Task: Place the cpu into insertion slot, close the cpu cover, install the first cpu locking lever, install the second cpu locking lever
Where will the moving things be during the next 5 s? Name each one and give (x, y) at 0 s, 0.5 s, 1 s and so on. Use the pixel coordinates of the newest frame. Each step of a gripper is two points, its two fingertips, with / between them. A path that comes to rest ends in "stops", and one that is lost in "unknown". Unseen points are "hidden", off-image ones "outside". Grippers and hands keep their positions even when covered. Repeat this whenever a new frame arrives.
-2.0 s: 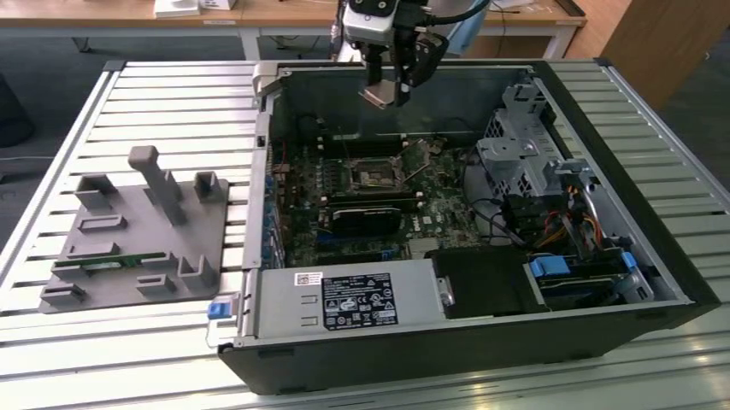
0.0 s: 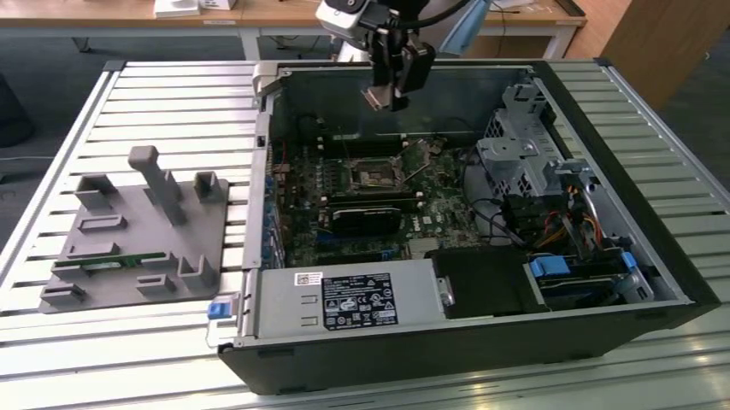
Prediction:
silver square CPU chip: (383, 97) (383, 98) (383, 98) (383, 100) (383, 102) (383, 105) (383, 109) (383, 112) (383, 115) stops
gripper: (396, 117)/(381, 97) (395, 119)/(383, 98) (394, 120)/(384, 99) (394, 122)/(384, 101) (393, 125)/(384, 103) (393, 127)/(384, 106) (393, 131)/(384, 109) (392, 134)/(384, 113) (391, 137)/(384, 115) stops

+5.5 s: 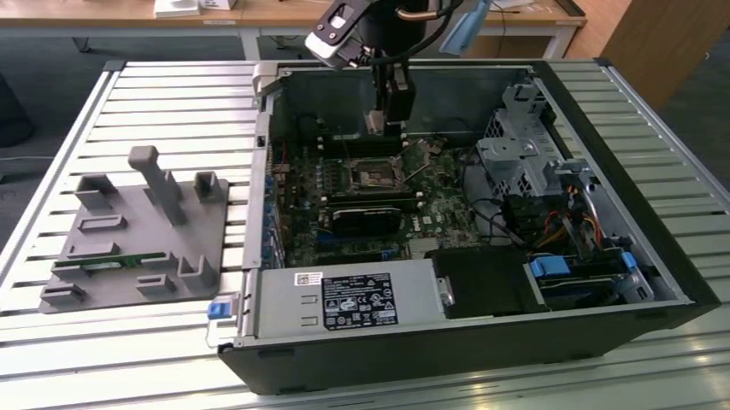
silver square CPU chip: (383, 122) (383, 125) (382, 128) (382, 131) (381, 134) (381, 137) (380, 140) (379, 142) (379, 145) stops
gripper: (391, 143)/(384, 122) (390, 146)/(384, 125) (390, 149)/(383, 128) (389, 154)/(383, 133) (389, 157)/(382, 136) (387, 158)/(381, 137) (387, 161)/(380, 141) (386, 164)/(380, 144) (386, 167)/(379, 147) stops

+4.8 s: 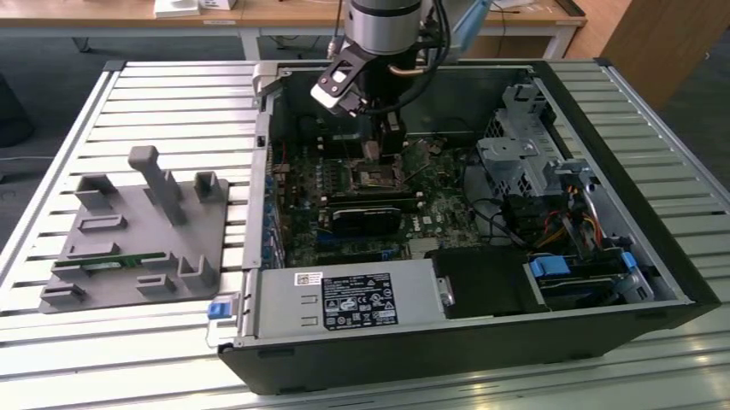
silver square CPU chip: (378, 149) (378, 152) (378, 155) (376, 159) (376, 163) (376, 166) (375, 169) stops
gripper: (385, 171)/(379, 151) (385, 174)/(379, 154) (383, 176)/(378, 156) (383, 180)/(378, 160) (382, 183)/(377, 164) (382, 186)/(377, 167) (381, 189)/(376, 169) stops

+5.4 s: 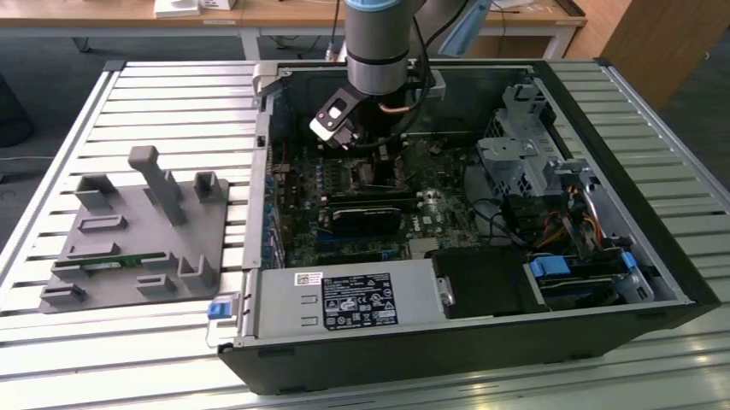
gripper: (379, 193)/(374, 173) (379, 193)/(374, 173) (379, 194)/(374, 171) (379, 194)/(374, 171) (379, 192)/(374, 170) (379, 188)/(375, 169) (378, 182)/(376, 171) (377, 174)/(376, 173) stops

